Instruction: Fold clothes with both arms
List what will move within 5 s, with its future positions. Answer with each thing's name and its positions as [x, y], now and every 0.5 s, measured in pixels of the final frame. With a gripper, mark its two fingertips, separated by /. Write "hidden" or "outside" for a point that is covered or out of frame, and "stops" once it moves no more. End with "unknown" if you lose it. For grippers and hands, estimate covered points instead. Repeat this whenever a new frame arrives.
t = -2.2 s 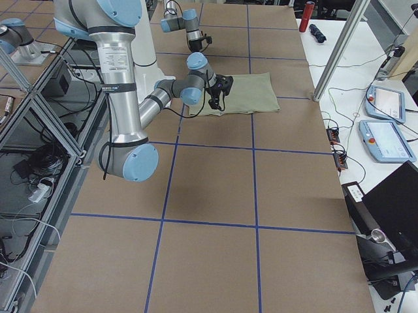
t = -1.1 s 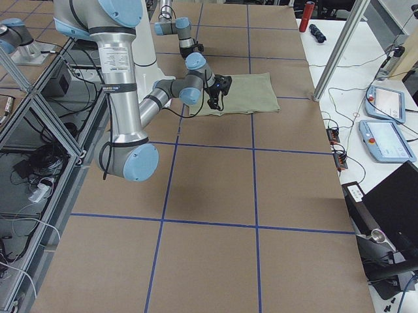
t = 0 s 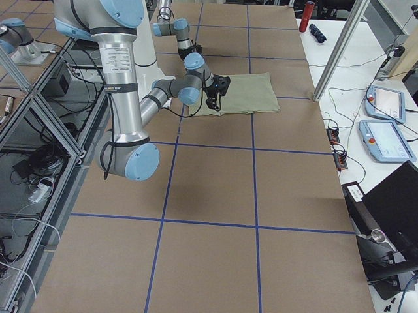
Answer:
olive green shirt: [233, 94] [233, 94] [233, 94] [233, 94] [233, 94] [233, 94] [233, 94] [234, 94] [228, 93] [222, 91] [218, 91]
robot's left gripper: [190, 79]/[190, 79] [190, 79]/[190, 79] [191, 78]/[191, 78] [191, 78]/[191, 78] [191, 78]/[191, 78] [191, 78]/[191, 78] [191, 78]/[191, 78] [191, 78]/[191, 78] [191, 75]/[192, 75] [189, 55]/[189, 55] [196, 51]/[196, 52]
robot's right gripper: [223, 94]/[218, 108] [218, 92]/[210, 104] [208, 95]/[200, 105] [201, 98]/[193, 107] [200, 99]/[193, 108] [201, 101]/[192, 111] [200, 103]/[193, 112] [199, 105]/[196, 109] [198, 100]/[198, 101] [190, 85]/[190, 85] [197, 82]/[196, 82]

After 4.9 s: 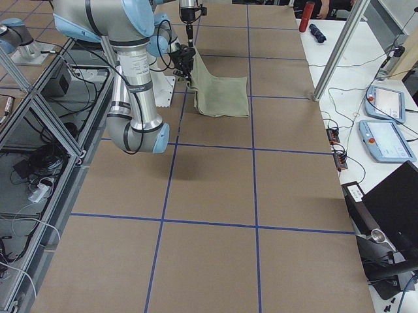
olive green shirt: [217, 90] [220, 92] [223, 94] [225, 95] stops
robot's left gripper: [191, 47]/[191, 47] [211, 61]/[211, 61] [221, 65]/[221, 65] [226, 70]/[226, 70] [228, 72]/[228, 72] [228, 73]/[229, 73] [233, 67]/[232, 71] [238, 60]/[235, 65] stops
robot's right gripper: [191, 80]/[190, 81] [210, 89]/[210, 90] [216, 94]/[216, 94] [221, 95]/[221, 95] [228, 99]/[228, 99] [231, 100]/[231, 101] [238, 93]/[233, 100] [228, 87]/[222, 97] [214, 91]/[209, 101] [222, 94]/[218, 103] [238, 98]/[233, 106]

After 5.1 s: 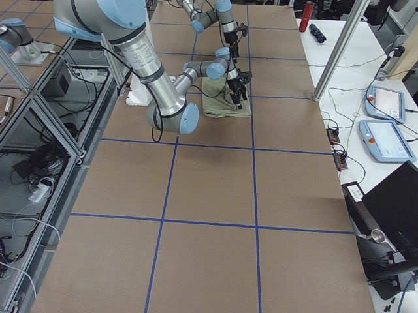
robot's right gripper: [244, 100]/[240, 108] [259, 93]/[255, 102] [246, 91]/[240, 100] [240, 95]/[235, 101] [240, 97]/[235, 103] [239, 100]/[233, 105] [237, 103]/[232, 107] [241, 104]/[240, 104] [246, 106]/[245, 107] [252, 95]/[245, 103] [240, 90]/[232, 99]

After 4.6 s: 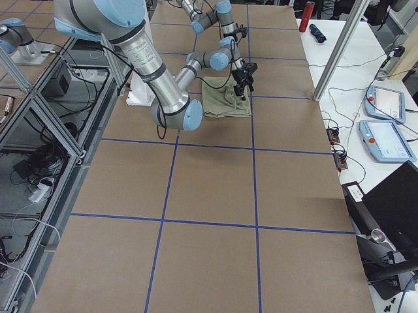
robot's left gripper: [237, 59]/[234, 65] [236, 59]/[234, 65] [236, 59]/[234, 65] [236, 59]/[234, 65] [236, 59]/[234, 65] [236, 60]/[234, 66] [237, 64]/[235, 70] [237, 71]/[236, 77] [238, 76]/[238, 81] [236, 78]/[236, 84] [236, 82]/[236, 84]
robot's right gripper: [252, 93]/[245, 101] [238, 91]/[230, 99] [232, 95]/[227, 100] [233, 97]/[233, 98] [241, 104]/[239, 106] [248, 96]/[242, 103] [252, 89]/[248, 99] [252, 91]/[248, 102] [252, 92]/[248, 103] stops

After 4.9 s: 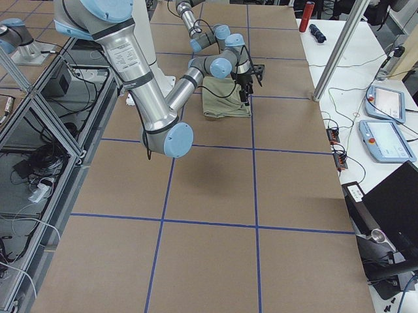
robot's left gripper: [236, 80]/[236, 84] [237, 82]/[237, 82] [240, 79]/[240, 79] [242, 77]/[242, 77] [243, 74]/[243, 74] [244, 53]/[242, 58] [245, 23]/[240, 30] [238, 3]/[234, 10] outside/[228, 1] outside/[223, 1] outside/[222, 1]
robot's right gripper: [251, 94]/[248, 105] [251, 94]/[247, 106] [250, 94]/[247, 106] [250, 95]/[247, 106] [250, 95]/[247, 106] [255, 104]/[256, 115] [260, 140]/[268, 155] [236, 185]/[243, 205] [214, 197]/[217, 220] stops

